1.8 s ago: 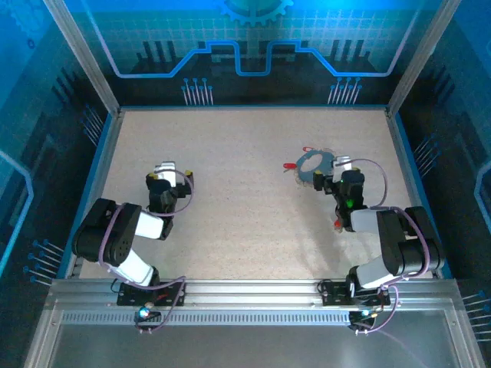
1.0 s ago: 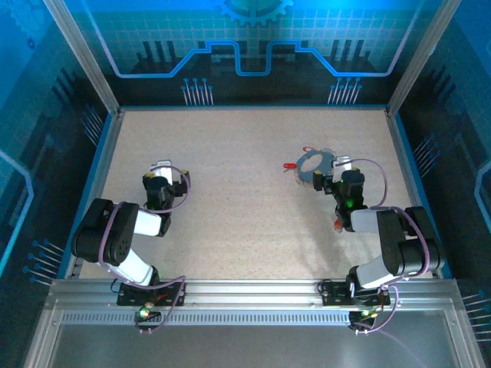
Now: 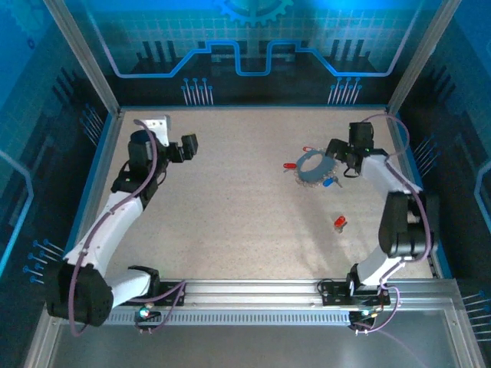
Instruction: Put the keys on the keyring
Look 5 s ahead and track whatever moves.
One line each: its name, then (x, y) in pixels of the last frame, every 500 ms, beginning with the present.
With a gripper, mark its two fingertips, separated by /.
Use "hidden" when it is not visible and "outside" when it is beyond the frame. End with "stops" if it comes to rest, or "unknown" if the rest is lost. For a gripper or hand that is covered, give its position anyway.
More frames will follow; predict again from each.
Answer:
metal keyring plate with rings and tagged keys: (315, 166) (306, 175) (291, 188) (255, 207) (233, 218) stops
key with red tag: (340, 224) (340, 224) (340, 224) (340, 224) (340, 224) (340, 224) (340, 224) (340, 224) (335, 225) (318, 222) (304, 219)
robot's left gripper: (163, 136)/(191, 135) (168, 152)/(194, 149) (168, 152)/(194, 149) (168, 155)/(194, 151) (181, 156)/(207, 156) (181, 155)/(208, 156) (181, 153)/(208, 156) (182, 155)/(210, 158) (184, 156)/(211, 160) (188, 157)/(215, 162) (191, 157)/(218, 163)
robot's right gripper: (334, 150)/(358, 159) (319, 166)/(344, 165) (294, 185)/(318, 176) (237, 213)/(258, 196) (313, 203)/(333, 205) (329, 216)/(341, 222) (327, 219)/(341, 225) (306, 217)/(326, 225) (322, 216)/(342, 229) (300, 221)/(324, 226) (291, 216)/(306, 219)

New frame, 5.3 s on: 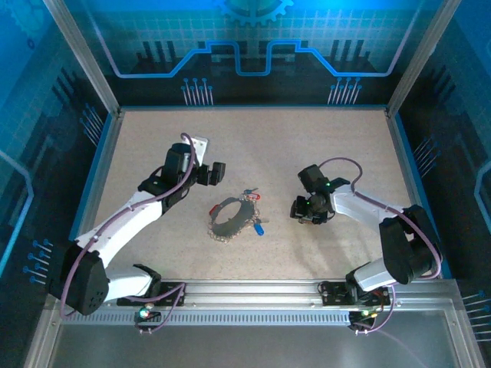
key with red tag: (305, 219) hidden hidden hidden hidden hidden (302, 206) stops
robot's left gripper: (193, 157)/(220, 165) (198, 158)/(225, 168) (202, 161)/(228, 171) (205, 162)/(230, 173) (208, 163)/(233, 176) (213, 166)/(237, 180) (215, 164)/(239, 179) stops
robot's right gripper: (295, 216)/(307, 219) (299, 220)/(308, 223) (301, 218)/(308, 220) (305, 217)/(307, 218) (304, 215)/(306, 216) (305, 213)/(308, 214) (307, 210)/(310, 211) (307, 205)/(312, 206) (303, 206)/(306, 207) stops

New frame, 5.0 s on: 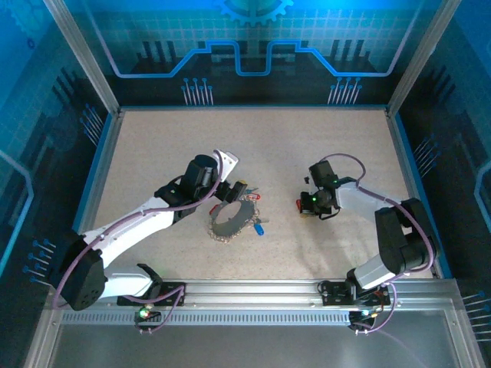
key with red tag: (300, 207) (281, 209) (263, 210) (254, 214) (253, 213) stops
robot's left gripper: (219, 165)/(242, 182) (235, 174)/(249, 192) (249, 188)/(254, 206) (251, 196)/(253, 208) (252, 198)/(254, 210) (252, 202)/(253, 211) stops
robot's right gripper: (303, 210)/(304, 210) (290, 200)/(291, 200) (270, 200)/(270, 200) (259, 208)/(259, 207) (257, 209)/(257, 208) stops

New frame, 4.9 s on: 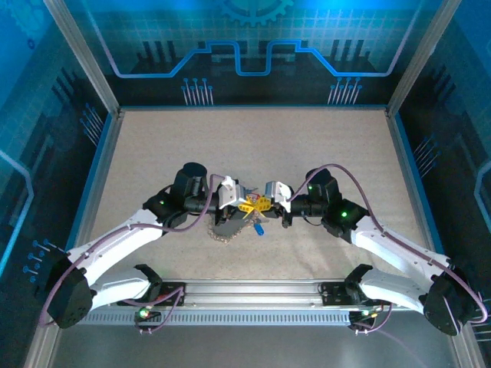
key with red tag: (252, 210) (252, 208) (250, 204) (240, 190) (233, 183) (226, 176) (223, 173) stops
robot's left gripper: (253, 206)/(253, 209) (254, 207)/(254, 207) (253, 203)/(253, 203) (237, 184)/(237, 184) (230, 179)/(230, 179) (224, 172)/(224, 173) (220, 169)/(220, 170) stops
robot's right gripper: (255, 206)/(256, 206) (255, 204)/(255, 204) (261, 210)/(264, 197) (262, 209)/(265, 198) (248, 224)/(249, 212) (249, 235)/(250, 225) (245, 227)/(242, 217) (246, 230)/(243, 225) (243, 228)/(243, 228) (244, 234)/(243, 232) (247, 237)/(245, 234)

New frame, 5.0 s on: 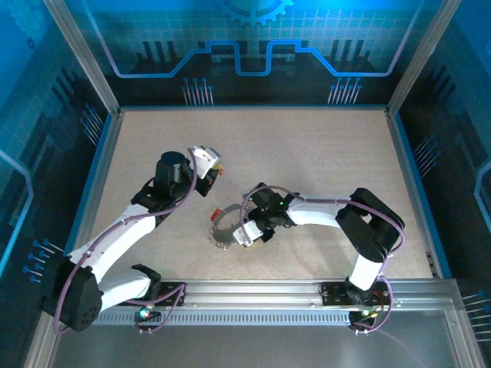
metal keyring plate with rings and tagged keys: (234, 225) (234, 225) (233, 226) (233, 227) (233, 230) (238, 228) (244, 225) (252, 224) (252, 226) (249, 230) (249, 234)
key with red tag: (221, 170) (221, 170) (221, 170) (221, 170) (218, 169) (220, 179) (223, 192) (232, 213) (235, 219) (237, 221) (240, 223)
robot's left gripper: (218, 166)/(218, 166) (218, 166)/(218, 166) (217, 166)/(218, 166) (217, 166)/(218, 166) (216, 164)/(216, 165) (218, 170)/(219, 170) (222, 188)/(222, 188) (230, 209)/(230, 209) (238, 205)/(238, 206) (238, 209)/(239, 209) (237, 219)/(237, 220)
robot's right gripper: (247, 237)/(245, 234) (246, 237)/(244, 234) (243, 239)/(241, 237) (243, 241)/(241, 238) (241, 241)/(241, 241) (244, 221)/(244, 221) (247, 217)/(247, 217) (252, 215)/(252, 215) (254, 216)/(254, 216) (254, 218)/(254, 218) (252, 223)/(252, 223)

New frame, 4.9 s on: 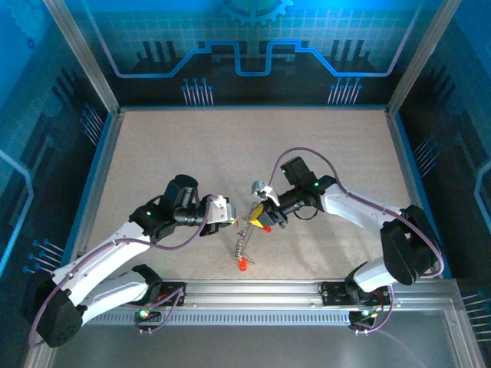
metal keyring plate with rings and tagged keys: (247, 232) (254, 239) (255, 243) (251, 241) (252, 247) (252, 244) (259, 232) (249, 231) (239, 233) stops
key with red tag: (239, 222) (244, 227) (244, 234) (243, 234) (244, 234) (242, 231) (251, 223) (248, 220) (243, 220) stops
robot's left gripper: (236, 218)/(236, 218) (240, 224)/(240, 224) (239, 234)/(239, 234) (239, 233)/(239, 233) (238, 237)/(238, 238) (231, 234)/(231, 235) (213, 234)/(213, 234) (216, 229)/(216, 229) (223, 219)/(223, 219) (201, 207)/(201, 207) (180, 220)/(180, 220)
robot's right gripper: (252, 221)/(252, 221) (255, 232)/(255, 231) (259, 234)/(259, 234) (255, 235)/(254, 235) (253, 240)/(253, 239) (253, 234)/(253, 233) (261, 222)/(261, 222) (265, 214)/(265, 214) (268, 209)/(268, 209) (264, 210)/(265, 205) (259, 206)/(261, 200)

